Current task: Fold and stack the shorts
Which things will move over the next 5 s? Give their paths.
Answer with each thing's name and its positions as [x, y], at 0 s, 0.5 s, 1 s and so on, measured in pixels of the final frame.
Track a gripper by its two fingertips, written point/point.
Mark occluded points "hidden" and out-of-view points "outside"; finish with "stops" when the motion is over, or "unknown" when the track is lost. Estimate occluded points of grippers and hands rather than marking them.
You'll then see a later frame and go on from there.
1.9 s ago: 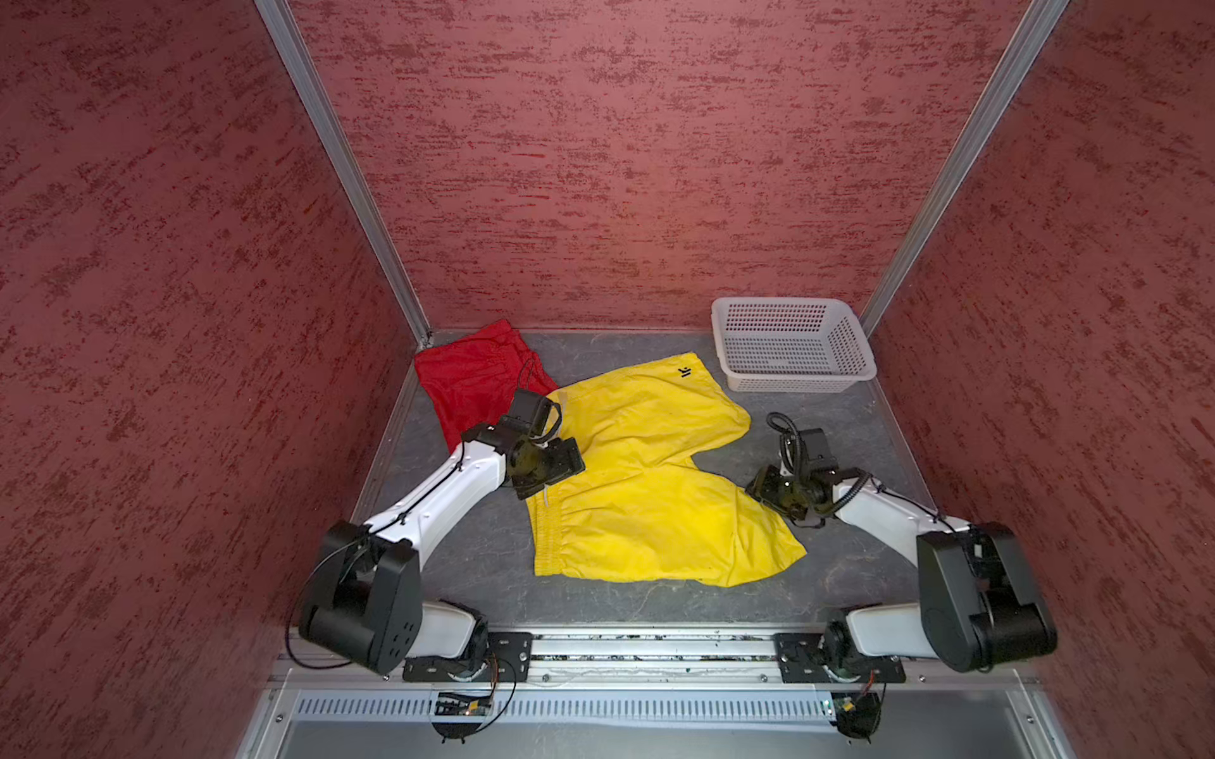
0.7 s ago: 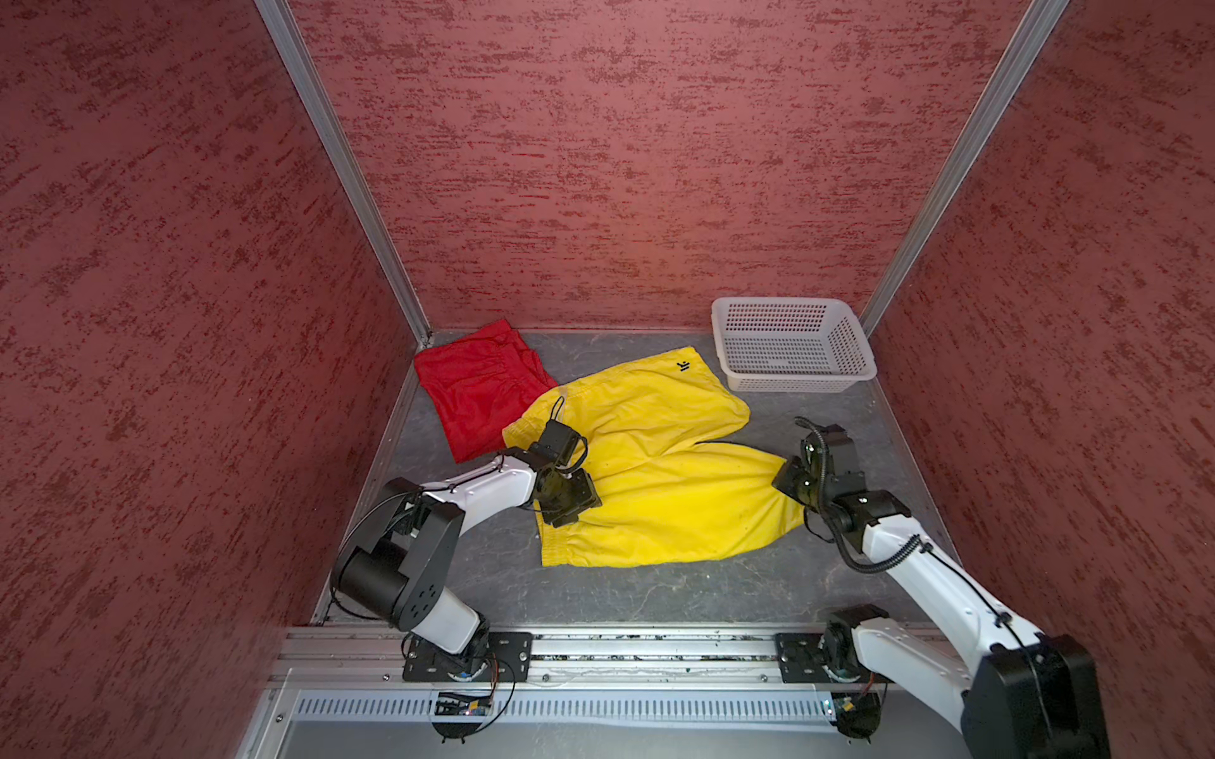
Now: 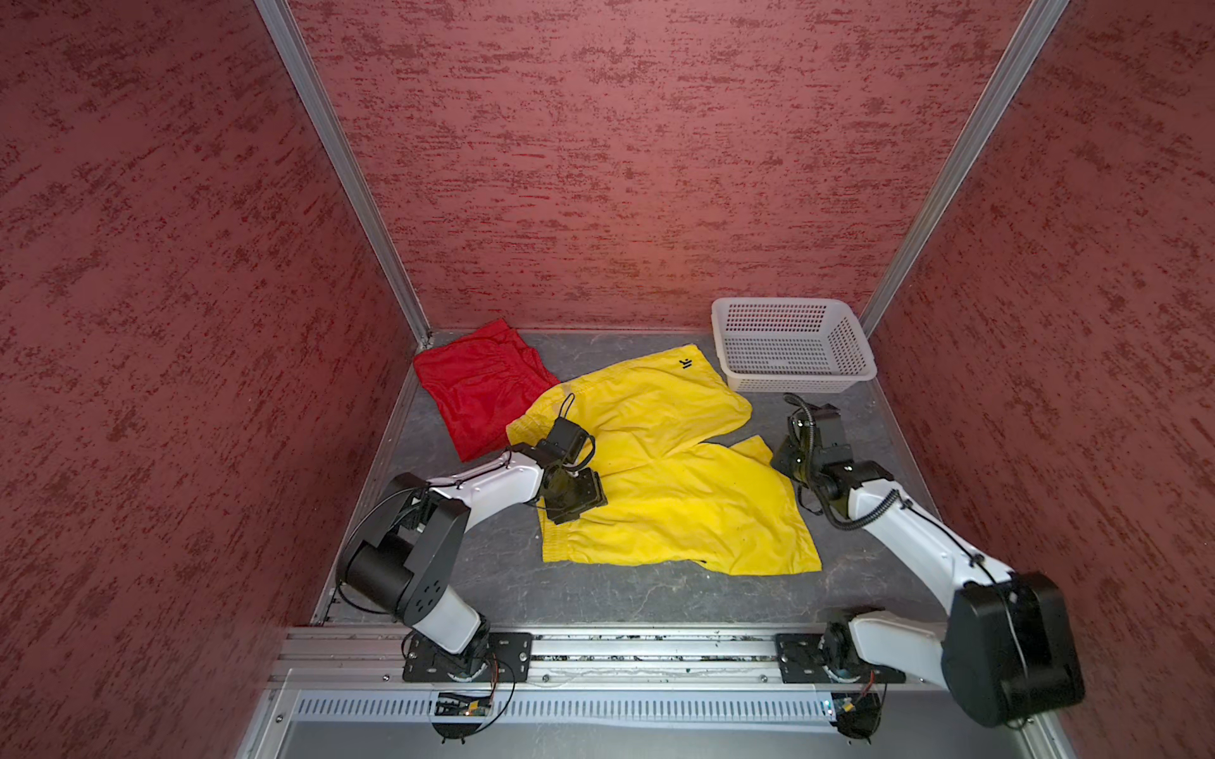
robot's left gripper: [579, 515]/[605, 503] [577, 516]/[604, 504] [575, 515]/[604, 502] [544, 495]/[575, 483] [514, 583]/[550, 563] [522, 574]/[555, 549] [522, 570]/[552, 542] [522, 568]/[545, 542] [541, 544]/[541, 543] stops
robot's right gripper: [776, 451]/[792, 459] [750, 447]/[757, 451] [762, 437]/[768, 442] [754, 455]/[772, 462] [769, 536]/[790, 542] [771, 550]/[801, 558] [761, 568]/[797, 574] [762, 572]/[798, 581] [768, 582]/[805, 596] [766, 570]/[799, 584] [766, 564]/[797, 576]

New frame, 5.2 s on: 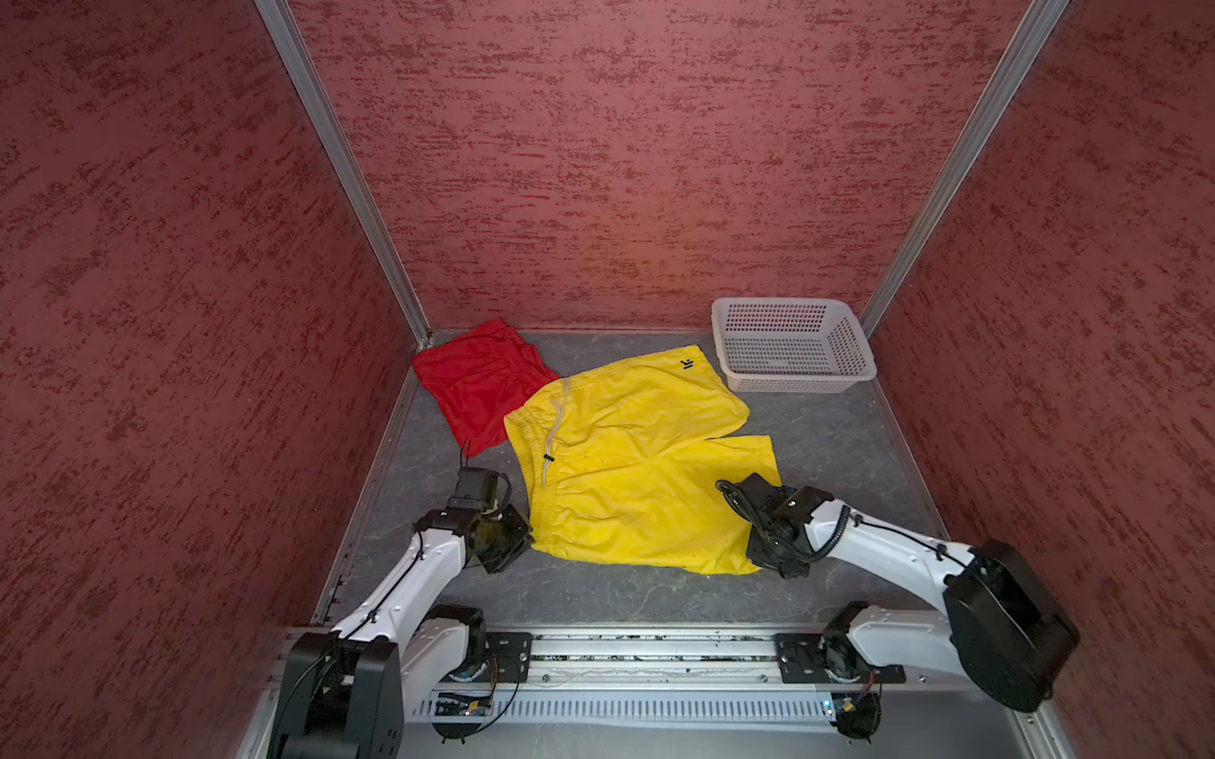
yellow shorts: [645, 465] [640, 457] [633, 452] [641, 446] [633, 439] stops
robot's left gripper: [532, 542]/[532, 541] [529, 534]/[530, 533] [515, 527]/[516, 526] [513, 466]/[514, 465] [510, 447]/[511, 446] [491, 459]/[508, 437] [529, 427]/[537, 420] [570, 457]/[578, 452] [564, 463]/[576, 455] [528, 435]/[540, 426] [503, 480]/[514, 470]
robot's right gripper: [764, 559]/[780, 564] [776, 527]/[777, 527] [798, 476]/[799, 476] [765, 390]/[766, 390] [716, 365]/[717, 365] [699, 360]/[718, 364] [691, 365]/[691, 365] [679, 385]/[679, 385] [669, 346]/[672, 347] [678, 339]/[683, 340] [648, 422]/[652, 422]

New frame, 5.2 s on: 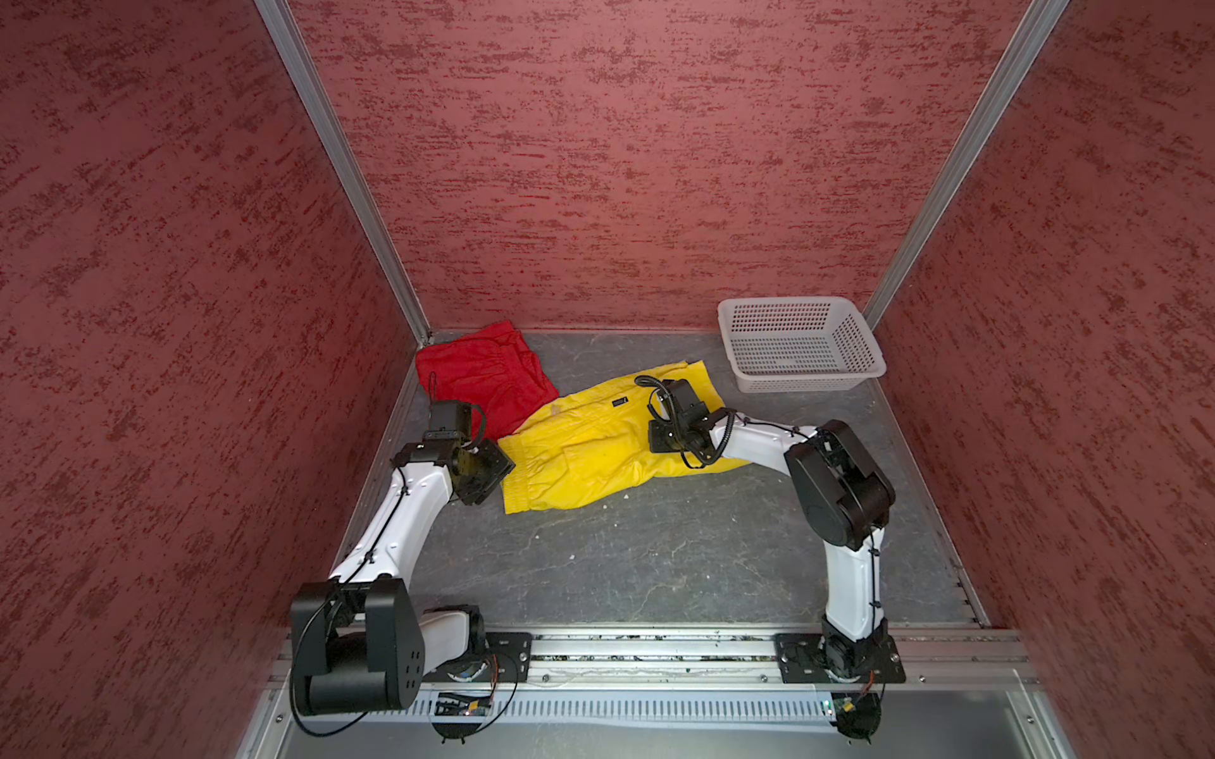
yellow shorts: [626, 438] [654, 468] [674, 486] [674, 483] [675, 478] [677, 474] [669, 473] [666, 475] stops
robot's left gripper: [494, 484]/[512, 465] [485, 483]/[508, 456] [525, 450]/[551, 426] [548, 438]/[558, 430] [552, 436]/[554, 435] [500, 468]/[521, 447] [472, 485]/[491, 454] [505, 522]/[527, 481] [535, 502]/[547, 462] stops
robot's right gripper: [652, 438]/[656, 438] [693, 495]/[696, 495] [672, 445]/[681, 445] [669, 446]/[686, 444] [662, 424]/[677, 426] [595, 445]/[634, 427] [560, 526]/[584, 494] [572, 509]/[575, 506] [569, 505]/[572, 502] [566, 513]/[568, 510] [566, 515]/[569, 512]

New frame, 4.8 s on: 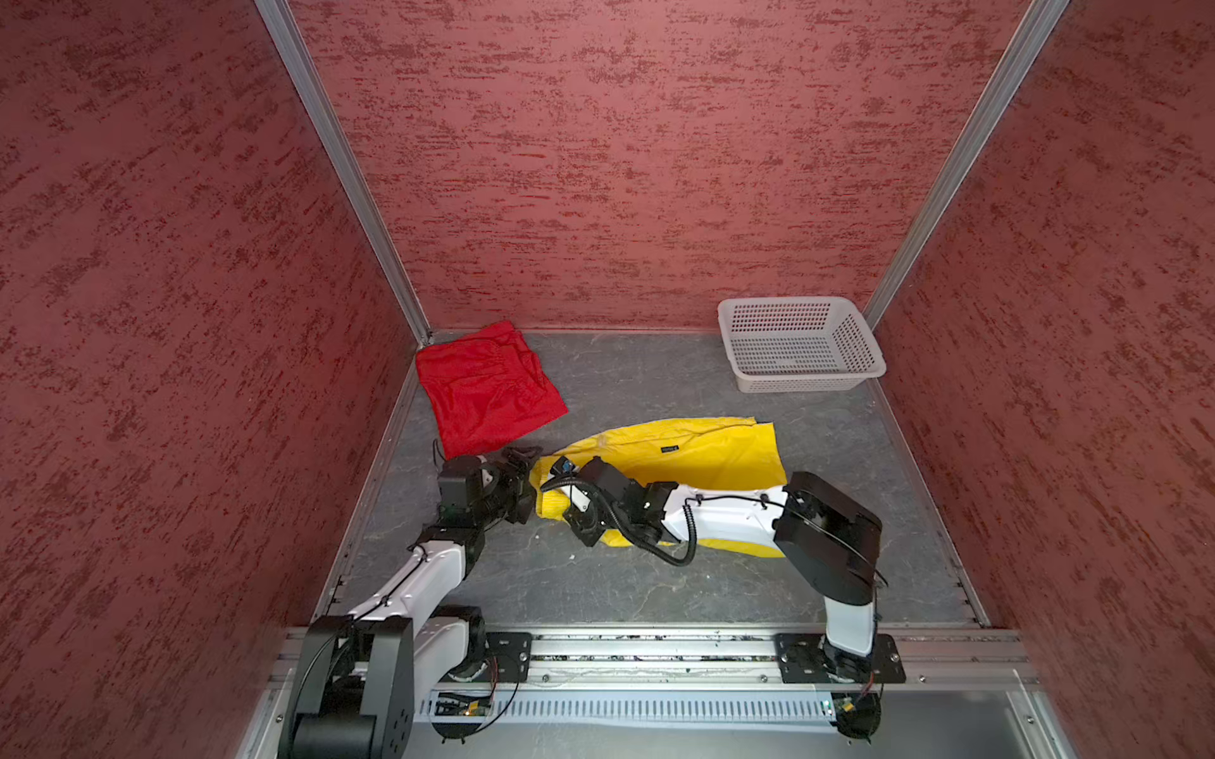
yellow shorts: [668, 484] [669, 484] [674, 489] [683, 506] [664, 505] [645, 504] [635, 503] [632, 503] stops
robot's left gripper: [538, 490]/[542, 450] [541, 510]/[549, 469] [548, 480]/[557, 441] [561, 477]/[563, 467] [537, 474]/[537, 471] [514, 473]/[515, 469] [494, 475]/[495, 472] [513, 471]/[514, 468] [523, 462]/[525, 459] [511, 458]/[513, 455] [552, 445]/[555, 442]
robot's right gripper: [565, 516]/[568, 513] [566, 504]/[569, 501] [564, 505]/[567, 502] [561, 517]/[570, 508] [598, 496]/[623, 481] [618, 520]/[618, 520] [631, 504]/[635, 503] [586, 510]/[591, 509] [574, 495]/[578, 494] [675, 512]/[680, 512] [663, 517]/[666, 517]

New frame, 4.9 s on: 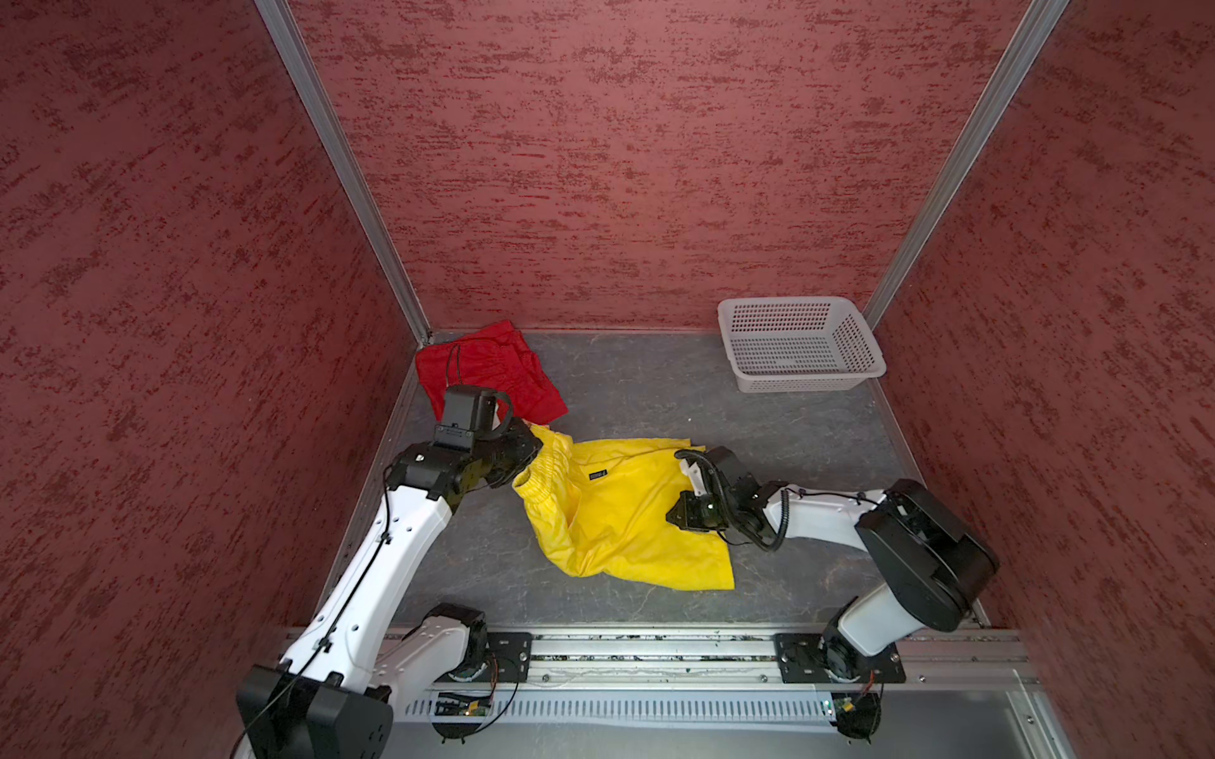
yellow shorts: [625, 510] [636, 512] [655, 503] [662, 503] [664, 505] [662, 501] [659, 495] [664, 491] [685, 493] stops
robot's left gripper: [538, 447]/[540, 444] [601, 452]/[604, 449] [631, 442]/[634, 440] [656, 446]/[659, 444] [690, 463]/[722, 446] [598, 434]/[619, 417] [570, 493]/[600, 469] [590, 488]/[609, 471] [601, 482]/[614, 475] [588, 487]/[616, 468] [553, 483]/[577, 454]
robot's right gripper: [667, 518]/[670, 519] [661, 516]/[665, 516] [711, 508]/[715, 509] [714, 543]/[714, 543] [736, 540]/[739, 542] [709, 496]/[731, 506] [699, 497]/[706, 502] [709, 484]/[709, 484] [739, 500]/[739, 500] [741, 505]/[754, 511] [718, 459]/[744, 459]

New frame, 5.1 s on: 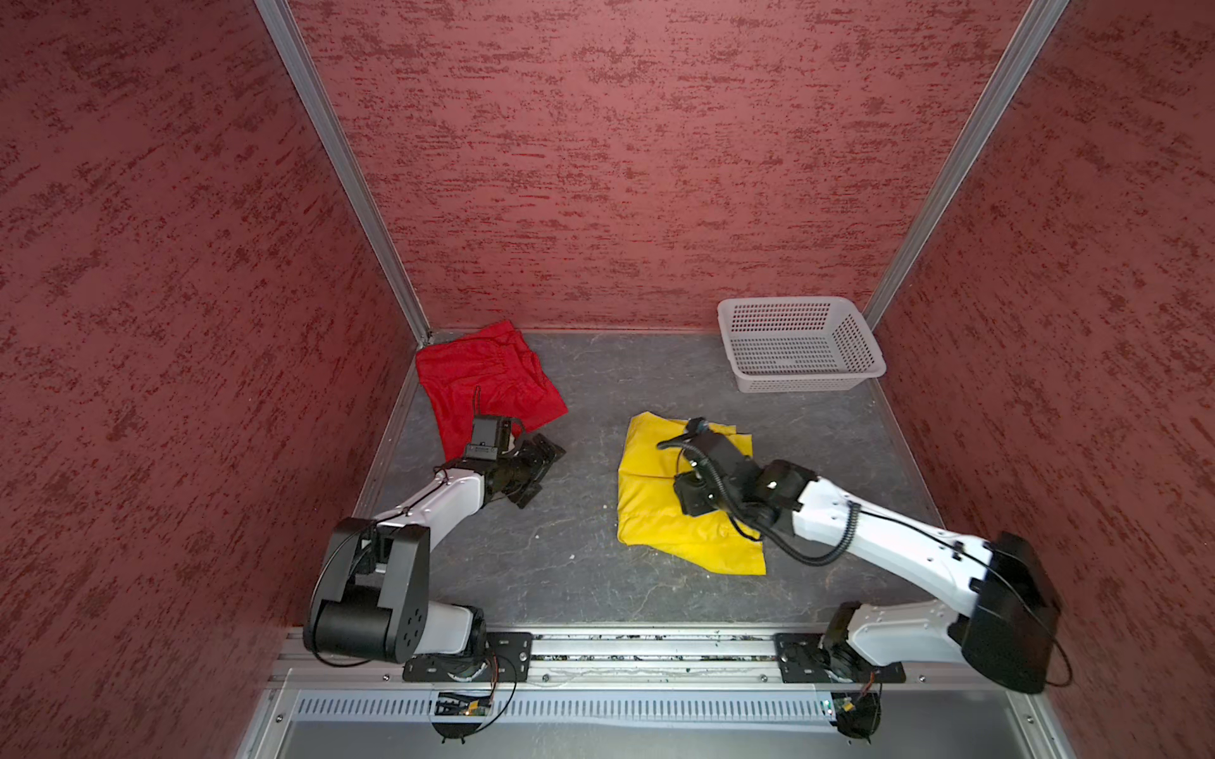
yellow shorts: [689, 491] [688, 493] [681, 501] [674, 509] [676, 510] [666, 489] [638, 415] [594, 376] [566, 375] [542, 380] [521, 392]
robot's left gripper: [542, 485]/[564, 452] [525, 495]/[544, 457] [532, 499]/[552, 461] [601, 497]/[617, 463] [633, 502]/[636, 494] [632, 475]/[632, 474] [601, 388]/[602, 387] [568, 357]/[569, 356] [531, 348]/[532, 347] [506, 361]/[507, 360] [479, 397]/[480, 396]
robot's right gripper: [676, 488]/[704, 480] [615, 552]/[646, 514] [628, 540]/[629, 539] [618, 531]/[619, 531] [622, 540]/[622, 539] [659, 510]/[697, 497] [690, 486]/[730, 488] [679, 488]/[717, 491] [672, 493]/[708, 498] stops

